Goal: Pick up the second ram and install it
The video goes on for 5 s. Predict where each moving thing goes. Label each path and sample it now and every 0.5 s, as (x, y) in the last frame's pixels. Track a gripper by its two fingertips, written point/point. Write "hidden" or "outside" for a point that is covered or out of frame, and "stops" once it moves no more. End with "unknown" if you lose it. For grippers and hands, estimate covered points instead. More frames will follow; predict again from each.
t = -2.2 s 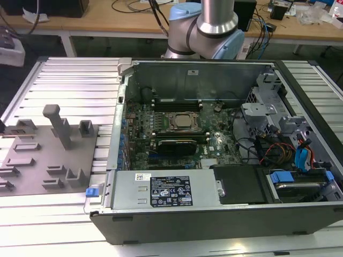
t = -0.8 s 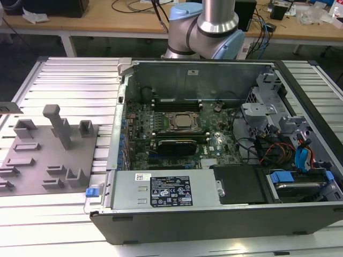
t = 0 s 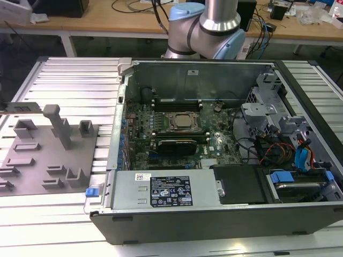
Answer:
green RAM stick: (0, 108) (20, 108) (53, 108) (83, 107) (111, 105) (131, 102) (146, 100) (157, 98) (168, 97) (177, 95) (183, 96)
black robot gripper: (0, 110)/(1, 106) (22, 110)/(25, 106) (54, 110)/(56, 106) (85, 109)/(87, 105) (114, 107)/(115, 103) (135, 104)/(136, 100) (150, 102)/(151, 98) (162, 100)/(162, 96) (173, 98)/(173, 95) (182, 97)/(182, 93) (188, 97)/(188, 94)

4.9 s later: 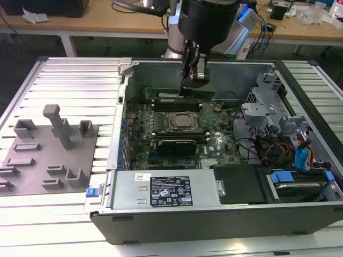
green RAM stick: (180, 95) (193, 102) (198, 105) (201, 106) (204, 107) (204, 108) (204, 110) (204, 112) (202, 113) (201, 115) (200, 117)
black robot gripper: (185, 96)/(185, 93) (197, 103)/(197, 100) (202, 106)/(202, 103) (205, 107)/(205, 104) (207, 108)/(207, 104) (207, 110)/(207, 106) (207, 112)/(207, 108) (206, 114)/(206, 110) (205, 115)/(205, 111) (204, 116)/(204, 113) (204, 118)/(204, 115)

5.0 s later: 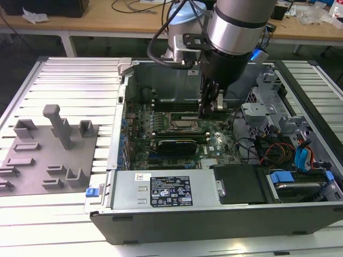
green RAM stick: (200, 117) (200, 118) (199, 120) (196, 123) (192, 125) (190, 127) (187, 128) (185, 130) (183, 130) stops
black robot gripper: (204, 118)/(204, 115) (203, 120)/(203, 116) (203, 122)/(203, 118) (199, 124)/(199, 121) (196, 126)/(196, 123) (193, 128)/(193, 125) (190, 129)/(190, 126) (187, 130)/(187, 127) (186, 131)/(186, 128) stops

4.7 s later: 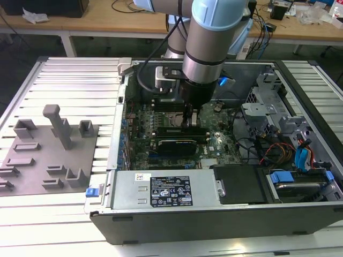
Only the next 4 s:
black robot gripper: (185, 132)/(185, 129) (185, 132)/(185, 129) (185, 132)/(185, 130) (185, 132)/(185, 130) (184, 133)/(184, 130) (185, 132)/(185, 128) (185, 130)/(185, 126) (186, 129)/(185, 123) (186, 127)/(185, 120)

